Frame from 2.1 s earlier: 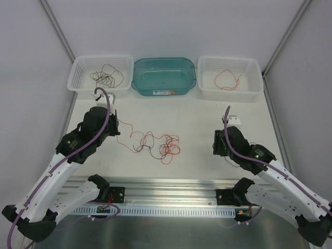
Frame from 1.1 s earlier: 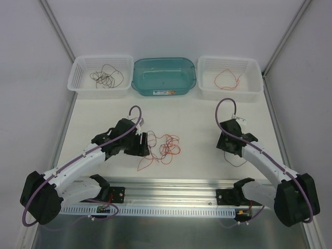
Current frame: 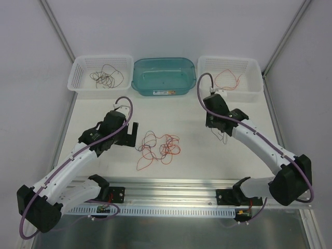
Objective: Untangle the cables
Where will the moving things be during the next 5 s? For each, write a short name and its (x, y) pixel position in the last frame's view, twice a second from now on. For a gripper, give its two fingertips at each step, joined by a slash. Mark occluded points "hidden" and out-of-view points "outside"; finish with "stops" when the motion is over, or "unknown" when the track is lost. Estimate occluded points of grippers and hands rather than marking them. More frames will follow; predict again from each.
short dark purple cable: (219, 132) (193, 98) (176, 82) (168, 79) (167, 82) stops
thin orange cable: (154, 150) (154, 150) (154, 150) (154, 150) (154, 150) (153, 150) (153, 150) (153, 150) (161, 150) (163, 150) (164, 150)
long dark purple cable: (154, 146) (154, 146) (154, 146) (154, 146) (154, 146) (155, 146) (158, 145) (164, 145) (178, 148) (182, 148) (182, 148)
thin orange cable: (170, 149) (170, 149) (170, 149) (170, 149) (170, 149) (171, 149) (173, 151) (179, 152) (192, 155) (196, 157) (196, 157)
robot's left gripper: (116, 135)/(135, 139) (114, 135)/(133, 138) (116, 136)/(134, 139) (118, 137)/(136, 141) (121, 138)/(139, 142) (125, 138)/(142, 143) (125, 138)/(142, 143) (128, 140)/(145, 145) (138, 155)/(154, 159) (147, 148)/(159, 150) (156, 140)/(165, 146)
robot's right gripper: (212, 122)/(212, 122) (192, 76)/(192, 76) (173, 63)/(173, 63) (163, 74)/(175, 67) (168, 93)/(182, 86) (166, 141)/(180, 136) (163, 148)/(174, 144) (180, 146)/(180, 146) (196, 148)/(196, 148) stops

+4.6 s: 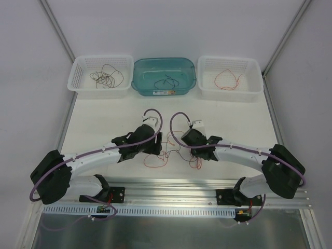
thin orange cable: (163, 150) (165, 150) (165, 149) (162, 146) (157, 140) (150, 133) (149, 133) (145, 134) (126, 125) (89, 127) (131, 124)
long dark purple cable: (182, 148) (182, 148) (184, 148) (191, 147) (196, 145) (191, 147) (188, 148) (187, 148) (197, 146) (204, 149) (201, 150)
thin orange cable: (196, 157) (196, 157) (198, 156) (208, 150) (216, 146) (213, 155) (209, 155) (210, 152) (218, 144) (226, 144) (229, 151)
robot's left gripper: (150, 145)/(161, 148) (157, 140)/(167, 147) (163, 143)/(164, 143) (130, 129)/(130, 129) (119, 119)/(120, 119) (110, 103)/(111, 103) (118, 108)/(118, 108) (113, 109)/(114, 110) (80, 97)/(80, 97) (71, 97)/(72, 97) (116, 110)/(116, 110)
robot's right gripper: (198, 150)/(198, 150) (197, 150)/(197, 150) (197, 151)/(197, 151) (214, 148)/(214, 148) (225, 141)/(226, 141) (228, 151)/(232, 152) (204, 150)/(218, 150) (207, 150)/(213, 151) (243, 142)/(243, 142) (236, 143)/(236, 143) (213, 144)/(227, 146)

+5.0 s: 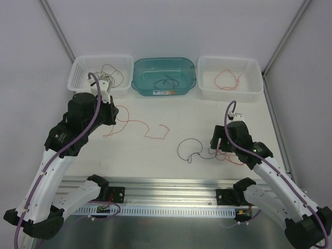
thin orange cable: (134, 124) (135, 135) (144, 134) (148, 135) (149, 136) (155, 129) (187, 98) (218, 69) (225, 70) (228, 79) (234, 82)
robot's left gripper: (118, 109)/(118, 109) (134, 102)/(135, 103) (137, 111)/(138, 112) (136, 111)/(137, 112) (137, 111)/(137, 112) (128, 108)/(142, 115) (122, 107)/(140, 115) (123, 108)/(141, 114) (126, 109)/(143, 116) (128, 110)/(145, 117) (133, 113)/(149, 120)
robot's right gripper: (212, 142)/(227, 144) (195, 135)/(209, 130) (153, 137)/(165, 126) (138, 133)/(146, 122) (136, 129)/(137, 128) (148, 121)/(148, 121) (187, 78)/(187, 78) (234, 24)/(234, 24) (230, 48)/(230, 48) (230, 67)/(245, 69) (238, 69)/(257, 76)

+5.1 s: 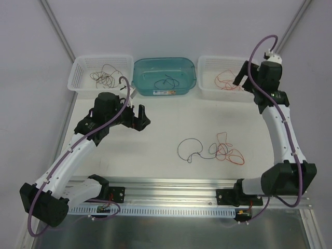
long dark purple cable: (201, 150) (201, 150) (201, 150) (184, 145) (176, 142) (174, 143) (176, 141) (156, 123) (135, 114) (149, 99) (156, 76)
thin orange cable: (229, 152) (229, 152) (228, 152) (198, 146) (188, 142) (186, 142) (188, 141) (205, 142) (216, 143) stops
robot's left gripper: (135, 114)/(150, 121) (152, 126)/(164, 134) (159, 135)/(170, 143) (161, 137)/(173, 146) (166, 141)/(177, 150) (170, 144)/(173, 147) (171, 142)/(171, 143) (149, 115)/(149, 115) (131, 106)/(131, 107) (136, 108)/(136, 108) (146, 65)/(146, 65)
robot's right gripper: (236, 78)/(254, 85) (223, 139)/(240, 145) (214, 151)/(226, 154) (200, 144)/(200, 144) (189, 142)/(189, 142) (185, 144)/(185, 144) (194, 141)/(194, 141) (220, 146)/(220, 146) (222, 147)/(223, 147) (202, 149)/(219, 149) (207, 143)/(225, 143)

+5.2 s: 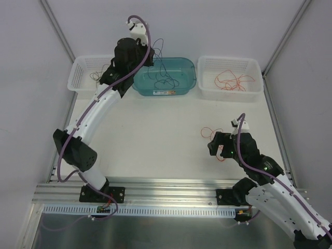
long dark purple cable: (159, 65) (160, 72) (160, 79) stops
thin orange cable: (215, 143) (215, 143) (215, 143) (214, 142) (212, 142) (207, 137) (203, 125) (201, 112) (197, 110) (184, 128) (181, 132)
robot's left gripper: (154, 51)/(154, 51) (154, 61)/(157, 62) (144, 66)/(160, 68) (129, 84)/(147, 88) (123, 119)/(140, 124) (123, 119)/(140, 124) (125, 120)/(141, 125) (124, 120)/(141, 125) (132, 122)/(146, 126) (158, 135)/(168, 135) (171, 136)/(177, 136)
robot's right gripper: (209, 145)/(226, 145) (209, 149)/(226, 149) (211, 150)/(229, 151) (219, 147)/(237, 151) (217, 145)/(233, 149) (215, 141)/(215, 141) (206, 120)/(206, 120) (215, 100)/(215, 100) (210, 100)/(210, 100) (194, 121)/(194, 121) (187, 123)/(187, 123)

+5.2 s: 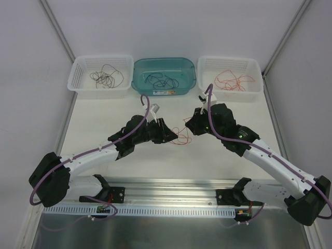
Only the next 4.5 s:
thin orange cable: (180, 134) (182, 137) (180, 138) (178, 140) (175, 142) stops
robot's left gripper: (174, 136)/(177, 136) (174, 136)/(174, 136) (159, 133)/(159, 133) (161, 136)/(161, 136) (165, 136)/(166, 137) (167, 138)/(167, 138) (166, 136)/(167, 136) (166, 137)/(167, 137) (162, 137)/(162, 137) (158, 137)/(158, 137)
robot's right gripper: (186, 124)/(186, 124) (190, 127)/(190, 127) (208, 129)/(208, 129) (199, 131)/(208, 130) (181, 143)/(187, 138) (167, 147)/(170, 143) (165, 145)/(167, 143) (166, 145)/(166, 144) stops

